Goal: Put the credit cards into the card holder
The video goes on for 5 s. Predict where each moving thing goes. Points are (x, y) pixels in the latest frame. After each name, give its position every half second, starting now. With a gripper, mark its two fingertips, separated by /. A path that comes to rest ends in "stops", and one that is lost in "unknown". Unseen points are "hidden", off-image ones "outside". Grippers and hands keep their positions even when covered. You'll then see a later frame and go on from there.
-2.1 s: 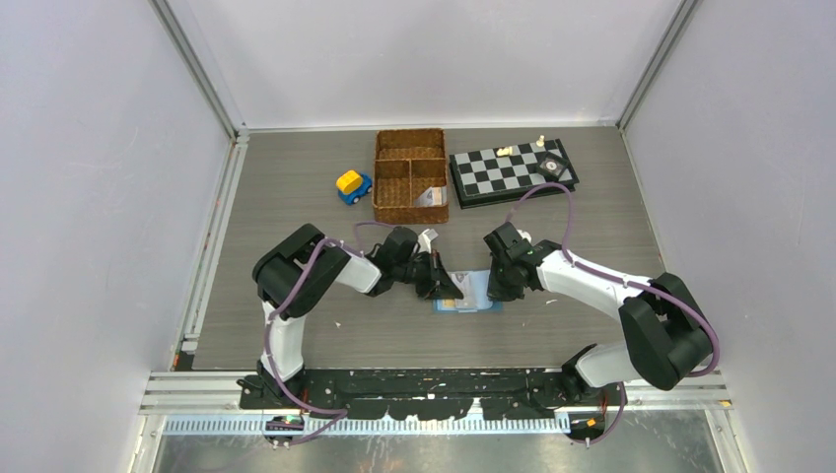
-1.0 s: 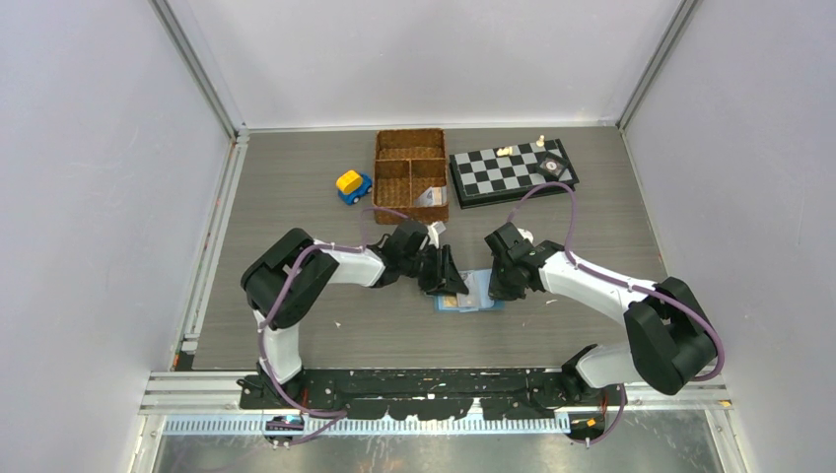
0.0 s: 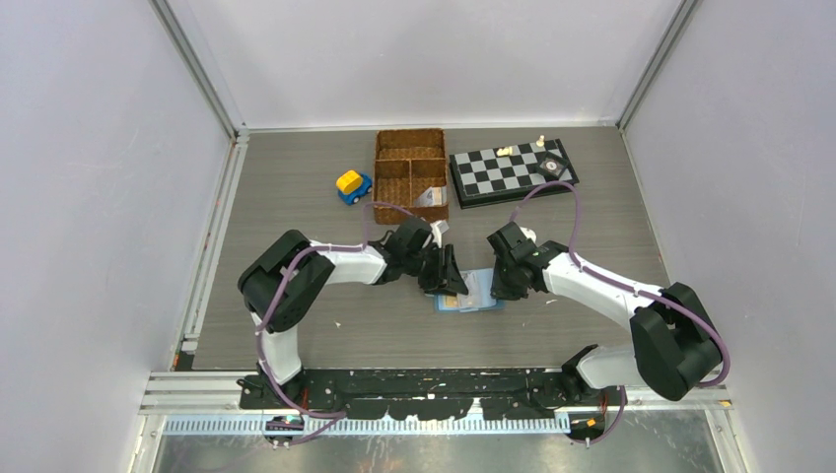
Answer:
silver credit card: (468, 289) (475, 289) (482, 290) (486, 290) stops
robot's left gripper: (457, 294)/(467, 292) (465, 294)/(475, 292) (474, 294)/(483, 292) (480, 295)/(489, 293) (464, 284)/(480, 284) (427, 286)/(448, 289) (414, 288)/(437, 291) (419, 290)/(432, 292) (428, 290)/(429, 290) (429, 290)/(430, 290) (426, 286)/(442, 288)
robot's right gripper: (494, 295)/(497, 296) (492, 295)/(497, 296) (492, 297)/(498, 298) (491, 296)/(504, 299) (494, 288)/(512, 293) (488, 289)/(511, 295) (476, 291)/(505, 293) (476, 292)/(505, 294) (478, 291)/(507, 292) (483, 292)/(512, 293) (482, 282)/(506, 287)

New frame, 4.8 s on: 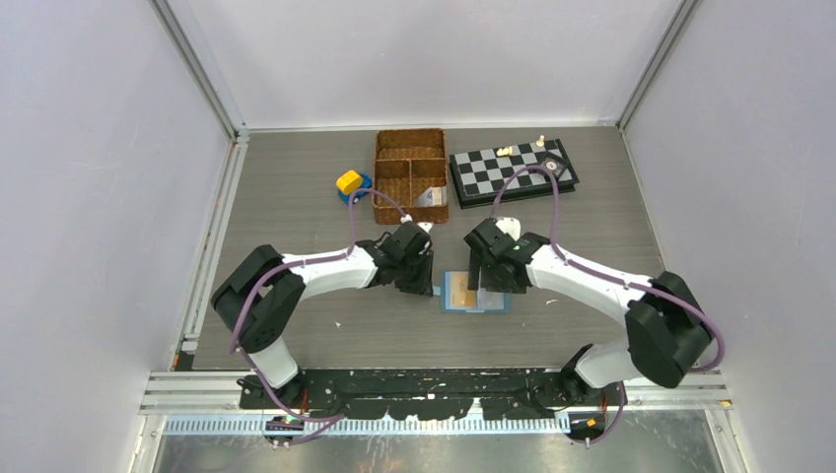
robot's right gripper: (478, 286)/(508, 288) (486, 289)/(504, 294) (486, 288)/(501, 293) (488, 291)/(503, 295) (488, 294)/(503, 298) (484, 294)/(497, 298) (483, 293)/(493, 298) (480, 293)/(490, 299) (479, 291)/(488, 296) (476, 289)/(485, 295) (467, 284)/(476, 289)

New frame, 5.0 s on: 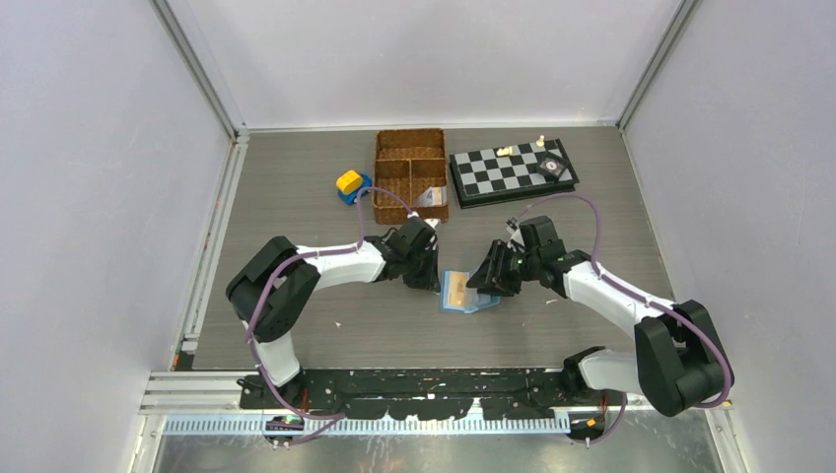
robot's left gripper: (438, 289)/(439, 289) (438, 289)/(440, 289) (432, 288)/(434, 288) (416, 280)/(432, 281) (394, 215)/(422, 218) (416, 185)/(439, 187) (421, 193)/(451, 195) (423, 196)/(454, 200) (427, 204)/(457, 208) (429, 199)/(459, 203) (426, 197)/(456, 201)
robot's right gripper: (468, 285)/(477, 289) (461, 285)/(472, 289) (455, 280)/(481, 281) (456, 280)/(485, 279) (476, 256)/(509, 260) (495, 259)/(527, 265) stops

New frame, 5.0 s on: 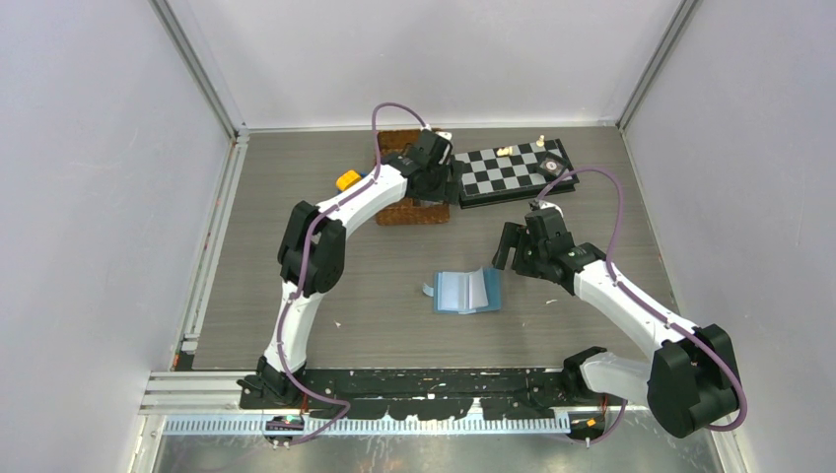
credit card with black stripe: (430, 197) hidden hidden hidden (435, 197) (435, 196) (434, 194) (426, 189) (430, 214) (447, 266) (455, 274)
robot's left gripper: (428, 198)/(457, 201) (428, 201)/(458, 205) (436, 200)/(464, 203) (440, 199)/(460, 202) (442, 198)/(453, 199) (439, 199)/(443, 199) (435, 190)/(436, 190) (418, 185)/(419, 185) (418, 214)/(419, 214) (433, 259)/(433, 259) (429, 254)/(436, 260)
robot's right gripper: (495, 261)/(526, 268) (495, 261)/(525, 268) (495, 261)/(525, 268) (494, 262)/(525, 268) (494, 262)/(524, 269) (494, 262)/(524, 269) (494, 262)/(524, 269) (496, 259)/(525, 265) (472, 251)/(495, 252) (456, 266)/(468, 265) (453, 267)/(453, 267)

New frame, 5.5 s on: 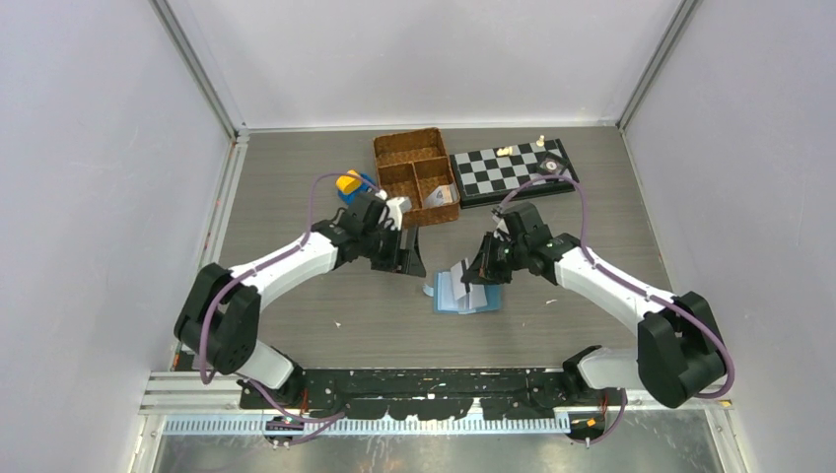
credit card with black stripe: (461, 280) (471, 288) stops
robot's left gripper: (405, 271)/(426, 273) (415, 285)/(437, 285) (419, 291)/(435, 291) (422, 290)/(428, 290) stops
robot's right gripper: (464, 279)/(464, 279) (474, 288)/(474, 288) (477, 294)/(477, 294) (476, 294)/(476, 294) (474, 296)/(474, 296) (474, 296)/(474, 296) (472, 292)/(472, 292) (470, 291)/(470, 291) (469, 291)/(470, 292) (475, 297)/(484, 300) (472, 297)/(480, 300)

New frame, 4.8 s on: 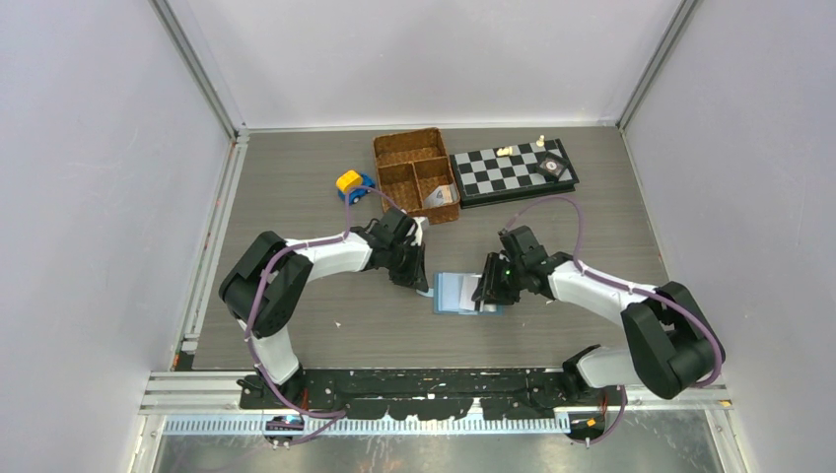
blue card holder: (468, 293) (469, 293) (469, 291) (469, 290) (469, 289) (467, 286) (464, 284) (463, 282) (454, 282) (444, 283) (440, 283)
credit card with black stripe: (470, 293) (465, 293) (459, 290) (457, 289) (456, 288) (452, 285) (449, 286) hidden hidden hidden hidden
robot's left gripper: (425, 289)/(427, 289) (426, 289)/(428, 289) (428, 289)/(429, 289) (428, 289)/(429, 289) (429, 285)/(431, 285) (434, 277)/(435, 278) (437, 275)/(438, 275) (438, 270)/(439, 270) (416, 273)/(417, 273) (398, 276)/(402, 276) (369, 261)/(389, 262)
robot's right gripper: (473, 298)/(482, 300) (467, 297)/(476, 299) (456, 293)/(465, 294) (456, 290)/(474, 292) (475, 287)/(498, 288) (477, 294)/(492, 295) (471, 293)/(483, 294) (470, 292)/(483, 294) (473, 292)/(486, 294) (486, 285)/(506, 288) (477, 249)/(505, 252)

